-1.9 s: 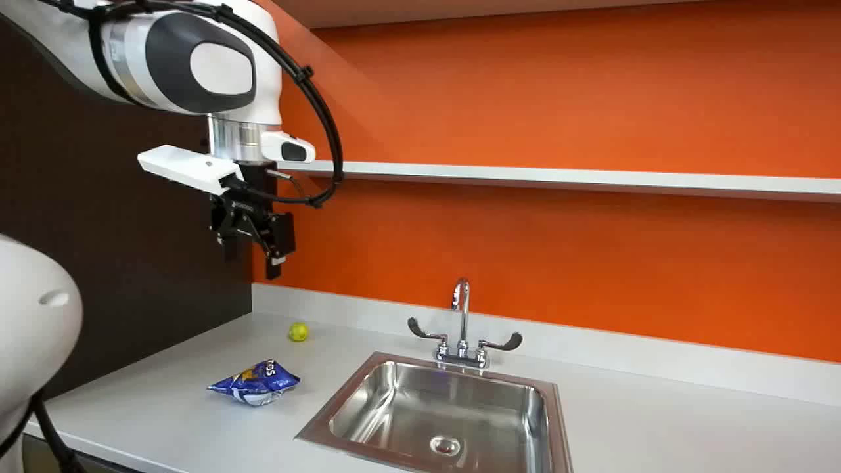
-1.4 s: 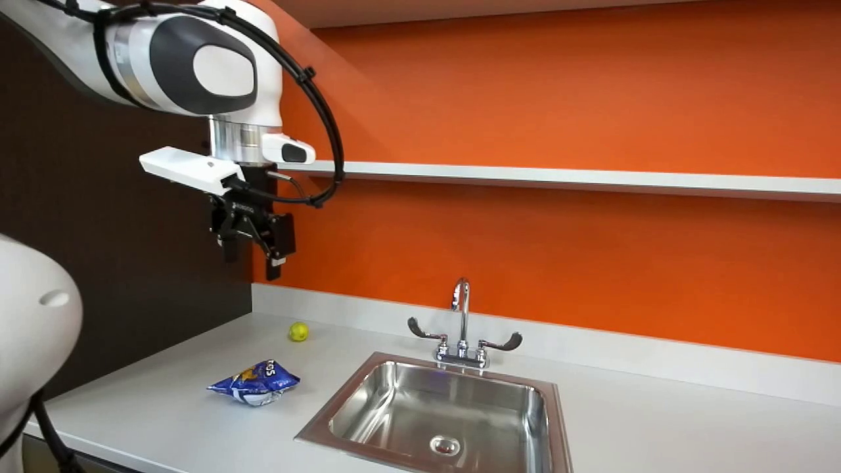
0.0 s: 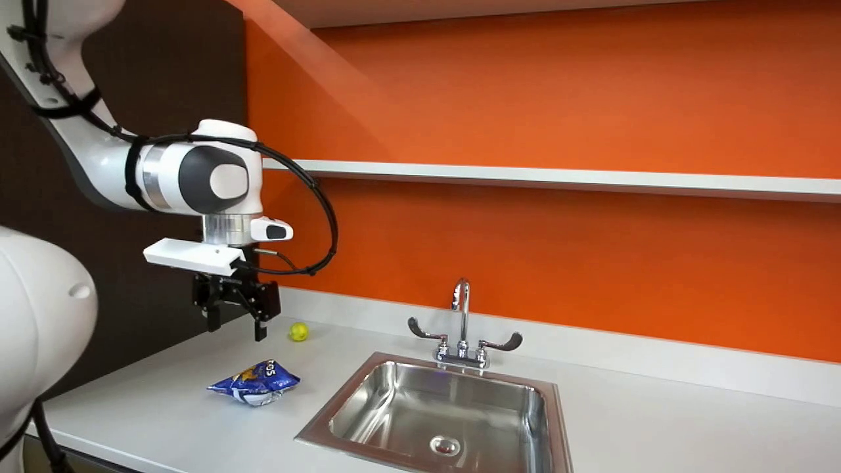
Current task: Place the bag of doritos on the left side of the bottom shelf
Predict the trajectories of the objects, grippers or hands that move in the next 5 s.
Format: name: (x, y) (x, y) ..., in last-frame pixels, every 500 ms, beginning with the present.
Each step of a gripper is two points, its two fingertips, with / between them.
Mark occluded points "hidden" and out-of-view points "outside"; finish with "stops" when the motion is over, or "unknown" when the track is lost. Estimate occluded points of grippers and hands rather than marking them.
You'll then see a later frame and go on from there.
blue Doritos bag: (256, 382) (256, 382) (256, 382) (256, 382) (256, 382) (257, 383) (261, 384) (264, 386) (269, 382) (272, 375) (272, 355)
gripper: (262, 335)/(217, 328) (266, 355)/(222, 351) (267, 365)/(224, 360) (271, 365)/(231, 360) (282, 367)/(245, 362) (288, 372)/(251, 367) (285, 377)/(248, 372) (275, 381)/(259, 379) (274, 373)/(272, 373) (276, 370)/(275, 370) (279, 345)/(278, 345)

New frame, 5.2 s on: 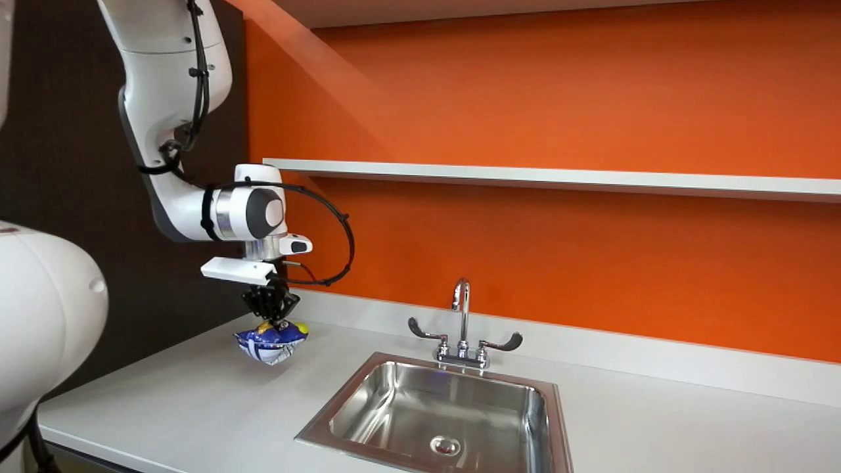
blue Doritos bag: (271, 342) (252, 300) (236, 221) (238, 150) (281, 121) (309, 118) (322, 128) (330, 138) (335, 147) stops
gripper: (276, 333)/(275, 333) (259, 294)/(259, 294) (240, 210)/(239, 210) (242, 140)/(241, 139) (284, 110)/(283, 110) (313, 109)/(313, 109) (324, 119)/(323, 119) (334, 131)/(333, 131) (337, 133)/(331, 132) (342, 130)/(322, 129) (341, 132)/(317, 128)

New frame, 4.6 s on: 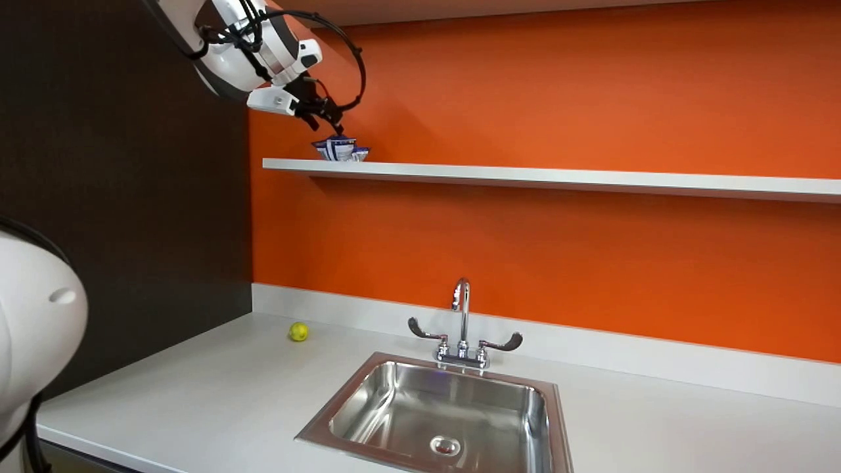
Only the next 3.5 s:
gripper: (342, 130)/(320, 128) (341, 132)/(318, 127) (349, 96)/(326, 91) (361, 103)/(336, 100) (340, 104)/(313, 105) (312, 129)/(284, 132) (300, 184)/(266, 181) (299, 231)/(253, 220)

